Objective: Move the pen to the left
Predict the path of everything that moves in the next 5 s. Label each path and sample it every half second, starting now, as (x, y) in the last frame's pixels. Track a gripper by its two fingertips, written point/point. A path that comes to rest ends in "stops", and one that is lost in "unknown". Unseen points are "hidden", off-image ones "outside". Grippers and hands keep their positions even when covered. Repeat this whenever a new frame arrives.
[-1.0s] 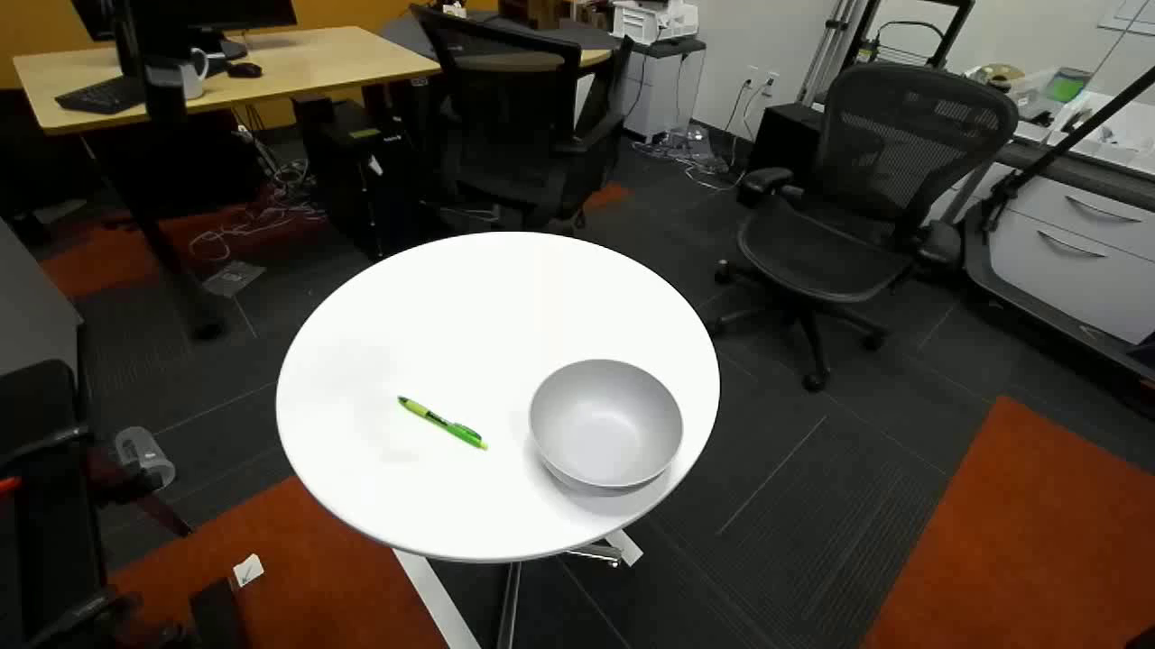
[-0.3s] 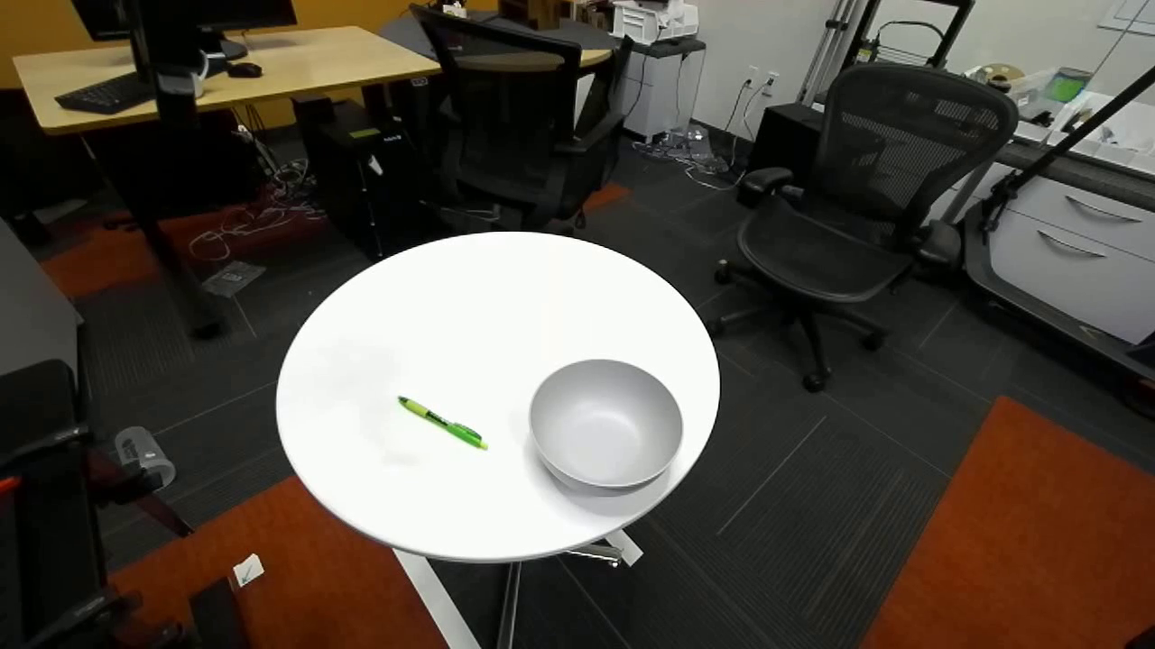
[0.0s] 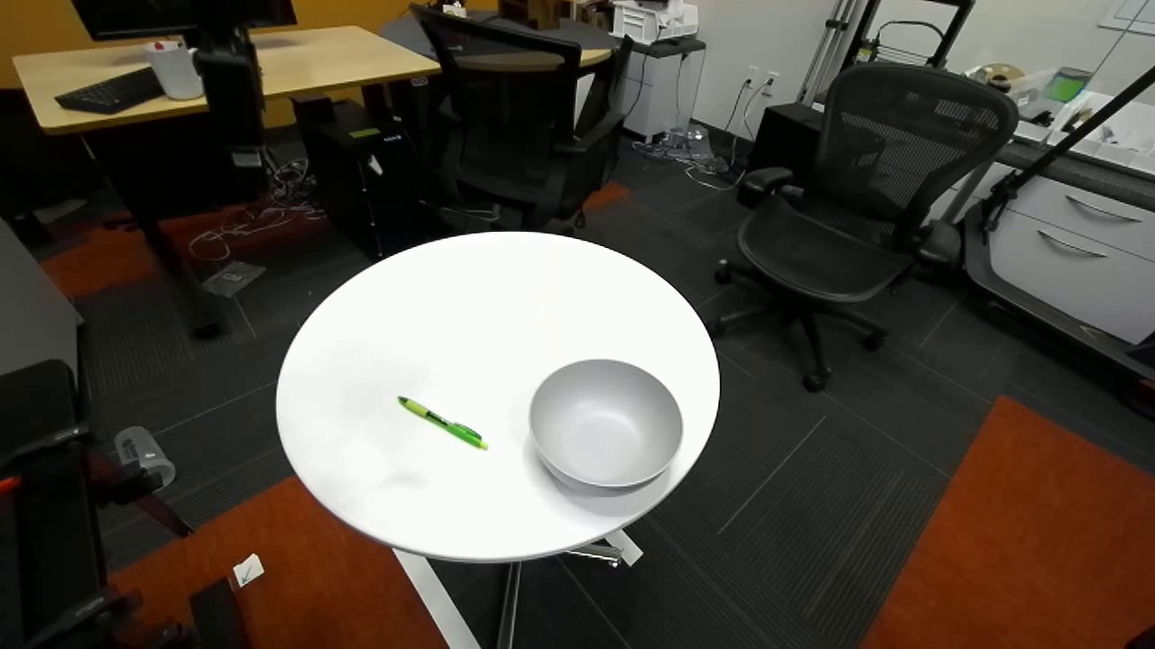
green pen: (442, 422) (442, 422) (442, 422) (442, 422) (442, 422) (442, 422) (448, 415) (453, 337) (453, 269) (449, 228) (441, 243)
gripper: (262, 188)/(256, 146) (331, 304)/(353, 253) (380, 382)/(419, 328) (405, 423)/(449, 371) (418, 432)/(462, 383) (431, 432)/(457, 403) (446, 417)/(451, 411) (457, 343)/(460, 337) (460, 248)/(462, 243) (450, 229)/(451, 225) (442, 245)/(443, 241)

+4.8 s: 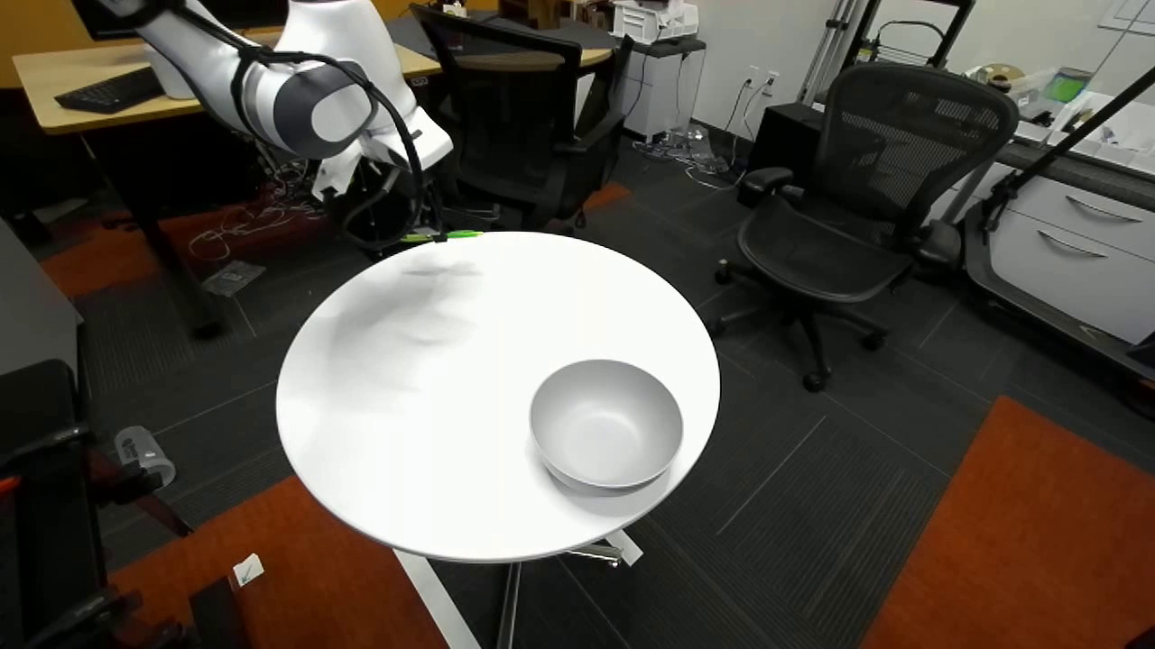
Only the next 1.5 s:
green pen: (442, 236) (440, 253) stops
gripper: (443, 239)/(443, 234) (443, 254)/(443, 250) stops

